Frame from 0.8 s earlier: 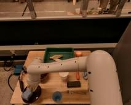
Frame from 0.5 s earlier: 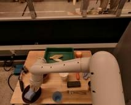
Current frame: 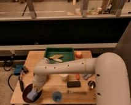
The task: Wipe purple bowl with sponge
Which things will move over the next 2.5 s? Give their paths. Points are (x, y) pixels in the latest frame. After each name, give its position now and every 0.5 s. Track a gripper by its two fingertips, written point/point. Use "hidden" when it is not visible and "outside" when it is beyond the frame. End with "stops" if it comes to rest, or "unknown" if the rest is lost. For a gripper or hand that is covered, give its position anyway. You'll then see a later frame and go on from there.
blue sponge: (33, 95) (31, 96) (29, 96) (27, 95) (30, 94) (32, 94)
robot's right gripper: (36, 92)/(36, 92) (35, 94)/(34, 94) (31, 93)/(30, 93) (30, 93)/(29, 92) (34, 93)/(33, 93) (37, 93)/(36, 92)

